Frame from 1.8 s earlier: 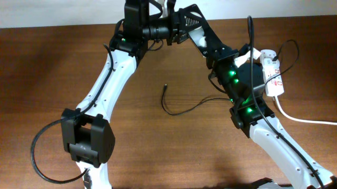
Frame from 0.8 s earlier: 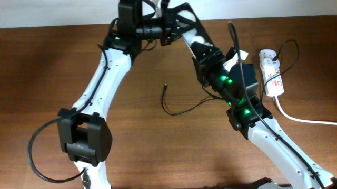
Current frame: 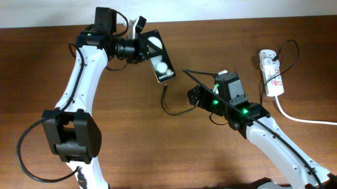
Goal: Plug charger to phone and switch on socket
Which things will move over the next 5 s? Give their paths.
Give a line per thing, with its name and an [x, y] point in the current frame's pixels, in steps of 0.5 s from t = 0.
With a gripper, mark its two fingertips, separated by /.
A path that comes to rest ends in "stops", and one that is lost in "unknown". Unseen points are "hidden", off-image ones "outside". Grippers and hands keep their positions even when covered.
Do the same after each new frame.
black Galaxy phone: [158, 56] [134, 60] [113, 58] [113, 60] [113, 61] [113, 61] [114, 62] [123, 63] [133, 64] [143, 57] [147, 55]
black charger cable: [230, 98] [230, 98] [230, 98] [230, 98] [230, 98] [230, 98] [230, 98] [234, 96] [241, 97] [244, 100] [232, 98]
robot's left gripper: [161, 52]/[162, 52] [138, 56]/[138, 56] [117, 55]/[118, 55] [117, 56]/[118, 56] [117, 57]/[117, 56] [117, 58]/[117, 57] [117, 59]/[118, 58] [122, 59]/[123, 59] [134, 61]/[135, 61] [148, 52]/[148, 52] [152, 50]/[152, 50]
robot's right gripper: [189, 93]/[206, 100] [188, 99]/[202, 102] [180, 85]/[192, 88] [163, 85]/[172, 86] [162, 89]/[167, 90] [161, 90]/[166, 91] [163, 93]/[163, 93] [171, 77]/[172, 77] [196, 79]/[197, 79] [196, 94]/[196, 94] [172, 99]/[172, 99]

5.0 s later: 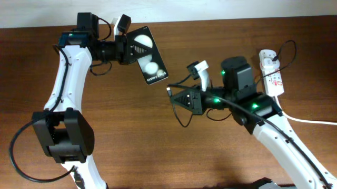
black Galaxy phone: [147, 55] [153, 57] [155, 58] [156, 58] [156, 58] [157, 58] [157, 59] [154, 66] [156, 77] [157, 86] [158, 90]
robot's left gripper: [152, 50]/[152, 50] [159, 53]/[159, 52] [160, 53]/[160, 53] [161, 54]/[161, 53] [161, 54]/[161, 53] [162, 54]/[163, 54] [164, 54]/[164, 54] [157, 62]/[157, 62] [161, 76]/[162, 76] [161, 86]/[161, 86] [162, 89]/[162, 89]

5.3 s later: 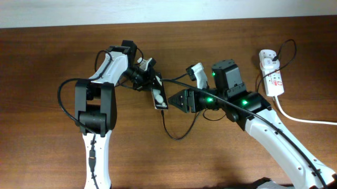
robot's left gripper: [161, 89]/[162, 88] [159, 90]/[162, 88] [156, 91]/[164, 87] [147, 89]/[156, 87] [128, 56]/[140, 53] [110, 41]/[135, 36] stops
robot's right gripper: [169, 101]/[178, 98] [169, 101]/[178, 98] [169, 101]/[178, 98] [169, 101]/[178, 98] [193, 114]/[202, 113] [278, 91]/[278, 91] [305, 79]/[305, 79] [295, 75]/[295, 75] [279, 70]/[279, 70] stops

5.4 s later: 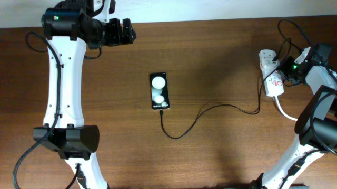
robot's left gripper: [110, 41]/[135, 36] [110, 41]/[135, 36] [110, 41]/[135, 36] [110, 41]/[135, 36] [110, 41]/[135, 36] [110, 41]/[135, 36] [110, 41]/[135, 36] [110, 41]/[135, 36] [110, 41]/[135, 36] [109, 49]/[135, 43] [91, 61]/[122, 56]
robot's right gripper: [277, 70]/[277, 70] [276, 70]/[276, 70] [274, 72]/[274, 72] [280, 79]/[280, 79] [303, 57]/[303, 57] [241, 102]/[270, 98] [243, 100]/[276, 89] [231, 115]/[259, 107] [229, 117]/[257, 110] stops

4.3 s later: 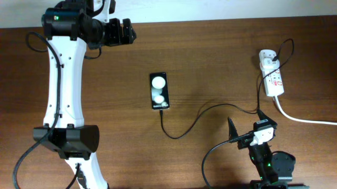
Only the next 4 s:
robot's left gripper: [110, 41]/[135, 36] [105, 59]/[132, 53] [67, 92]/[104, 90] [74, 108]/[106, 106] [89, 115]/[117, 112] [89, 121]/[117, 118] stops

